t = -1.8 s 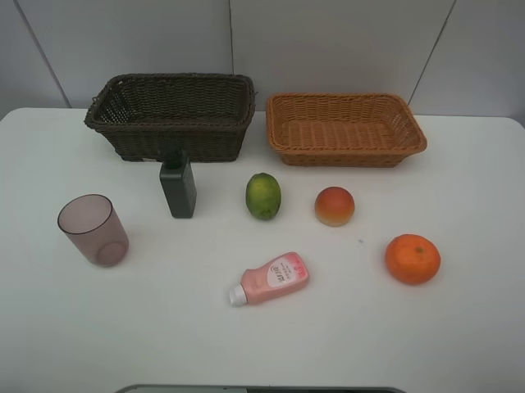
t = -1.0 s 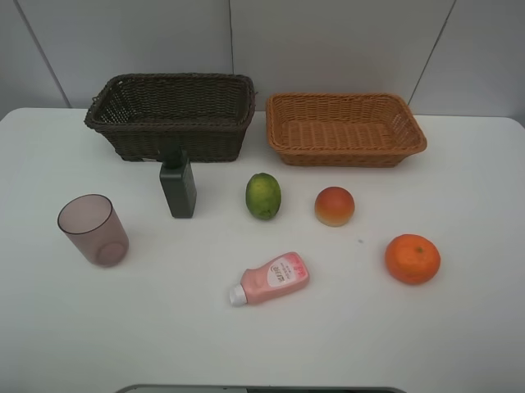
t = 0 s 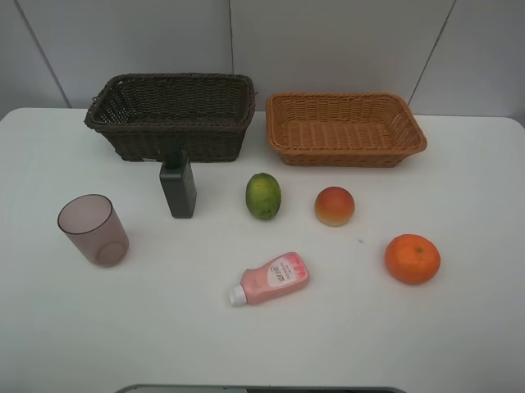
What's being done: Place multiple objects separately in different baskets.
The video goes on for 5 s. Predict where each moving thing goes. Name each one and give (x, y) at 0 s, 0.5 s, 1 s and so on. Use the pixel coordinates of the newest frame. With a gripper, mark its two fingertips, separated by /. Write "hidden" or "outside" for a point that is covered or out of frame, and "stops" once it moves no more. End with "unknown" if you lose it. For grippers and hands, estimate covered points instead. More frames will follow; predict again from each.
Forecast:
red-yellow peach: (335, 206) (335, 206) (335, 206) (335, 206) (335, 206) (335, 206) (335, 206) (335, 206) (335, 206) (336, 203) (345, 174)
black robot gripper: outside outside (499, 158)/(523, 158) (373, 158)/(438, 156) (315, 182)/(376, 183) (311, 192)/(368, 193) (309, 205)/(364, 205) (312, 212)/(356, 213) (314, 215)/(353, 215) (316, 211)/(355, 210) (323, 186)/(365, 181)

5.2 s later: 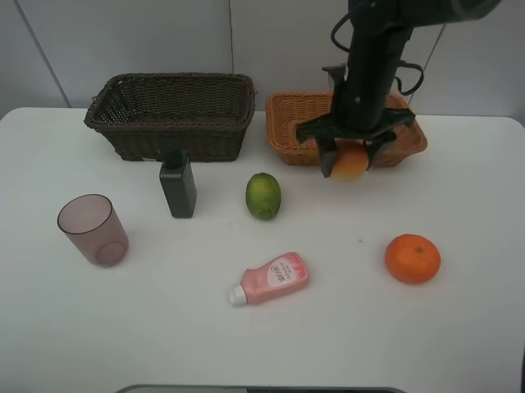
red-yellow peach: (349, 161) (363, 113) (359, 119) (352, 126) (349, 122) (348, 114) stops
black robot gripper: (326, 175)/(369, 168) (341, 126)/(383, 121) (340, 129)/(377, 125) (333, 129)/(373, 124) (327, 129)/(372, 124) (304, 126)/(356, 119) (274, 154)/(330, 148) (247, 184)/(305, 180) (236, 201)/(294, 197) (237, 204)/(291, 201) (242, 203)/(283, 201)

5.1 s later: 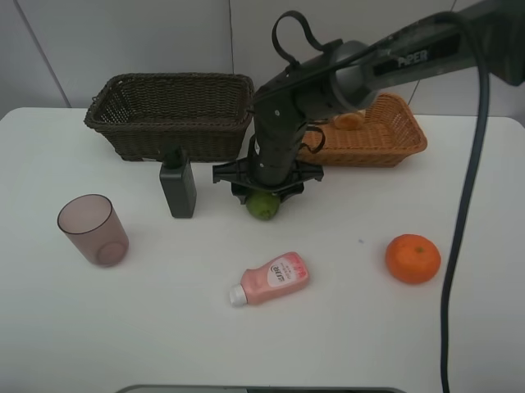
green mango: (263, 196) (274, 188) (306, 171) (353, 145) (356, 111) (332, 106) (321, 118) (311, 130) stops
black robot gripper: (244, 203)/(281, 201) (253, 197)/(292, 193) (284, 183)/(325, 174) (330, 156)/(373, 147) (335, 120)/(377, 112) (314, 111)/(353, 106) (311, 115)/(353, 111) (308, 120)/(353, 116) (349, 149)/(402, 144) (386, 216)/(442, 211) (391, 240)/(448, 244)

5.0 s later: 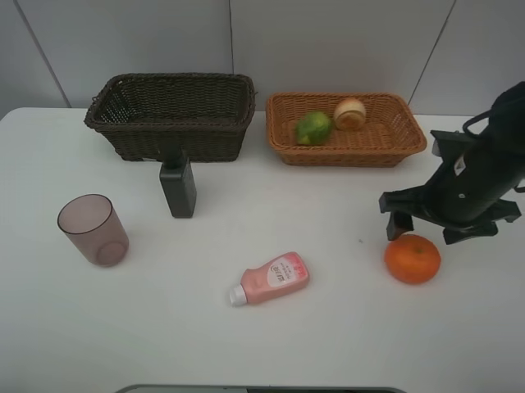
orange: (413, 259) (412, 259) (411, 259) (410, 260) (407, 260) (405, 237) (399, 185) (368, 136) (354, 106) (368, 106) (365, 120)
black robot gripper: (391, 239)/(449, 243) (385, 245)/(445, 251) (378, 251)/(441, 258) (373, 259)/(437, 267) (377, 260)/(434, 267) (374, 240)/(432, 243) (367, 192)/(427, 190) (339, 144)/(394, 139) (328, 114)/(378, 108) (344, 111)/(389, 106) (342, 123)/(388, 120)

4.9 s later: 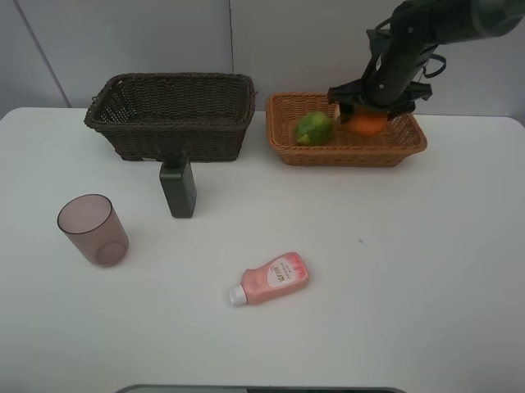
orange: (367, 118) (354, 131) (351, 133) (351, 133) hidden hidden hidden hidden hidden hidden hidden
black robot gripper: (343, 123)/(388, 120) (339, 126)/(391, 120) (322, 177)/(354, 161) (301, 241)/(307, 212) (292, 291)/(291, 250) (293, 309)/(285, 261) (289, 312)/(280, 262) (291, 309)/(280, 263) (293, 302)/(283, 266) stops

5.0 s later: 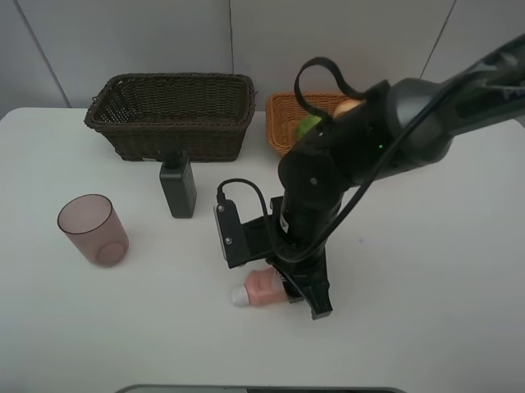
pink bottle with white cap: (275, 284) (257, 238) (234, 165) (214, 112) (198, 83) (193, 77) (192, 111) (178, 119) stops
black robot gripper: (293, 301)/(284, 267) (277, 258)/(271, 222) (243, 187)/(251, 156) (214, 135)/(231, 109) (193, 107)/(211, 85) (183, 105)/(202, 84) (188, 117)/(188, 90) (215, 105)/(231, 86) (321, 109)/(373, 108) (458, 112)/(509, 114) outside

